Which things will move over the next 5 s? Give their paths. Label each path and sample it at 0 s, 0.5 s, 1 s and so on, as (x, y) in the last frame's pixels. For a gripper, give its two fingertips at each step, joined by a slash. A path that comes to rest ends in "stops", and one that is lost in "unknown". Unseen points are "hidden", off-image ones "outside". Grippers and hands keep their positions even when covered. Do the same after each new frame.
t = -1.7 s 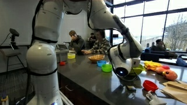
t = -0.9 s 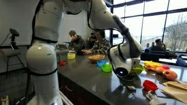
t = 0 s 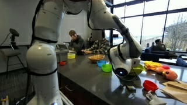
yellow plastic cup: hidden hidden hidden hidden hidden hidden hidden hidden (131, 49) (130, 52) (126, 58)
gripper: (129, 50)/(129, 50) (130, 50)/(129, 50) (130, 50)/(129, 50) (130, 50)/(129, 50) (130, 50)/(129, 50) (130, 50)/(129, 49) (130, 51)/(129, 51) (128, 51)/(128, 50) (128, 47)/(127, 47) (125, 51)/(125, 51) (122, 56)/(121, 56)

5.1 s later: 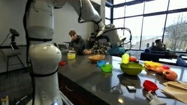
yellow plastic cup: (126, 58) (124, 61) (122, 56) (118, 37) (113, 32) (113, 36) (112, 40) (110, 44) (109, 49) (111, 53) (111, 55)
gripper: (121, 57)/(121, 57) (118, 62)/(118, 62) (118, 55)/(118, 55) (114, 35)/(114, 35) (109, 30)/(109, 30) (109, 34)/(109, 34) (109, 37)/(109, 37) (107, 41)/(107, 41) (105, 45)/(105, 45) (108, 48)/(108, 48) (109, 51)/(108, 51)

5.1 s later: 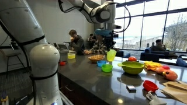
yellow plastic cup: (111, 55) (111, 56) (110, 55) (110, 55) (110, 56) (110, 56) (110, 57) (110, 58) (110, 61) (111, 63) (111, 66)
gripper: (109, 51)/(108, 51) (108, 52)/(108, 51) (108, 51)/(107, 51) (108, 51)/(107, 51) (108, 51)/(107, 51) (108, 52)/(107, 51) (108, 52)/(107, 52) (108, 54)/(108, 54) (108, 57)/(108, 57) (108, 60)/(108, 60) (109, 61)/(109, 61)

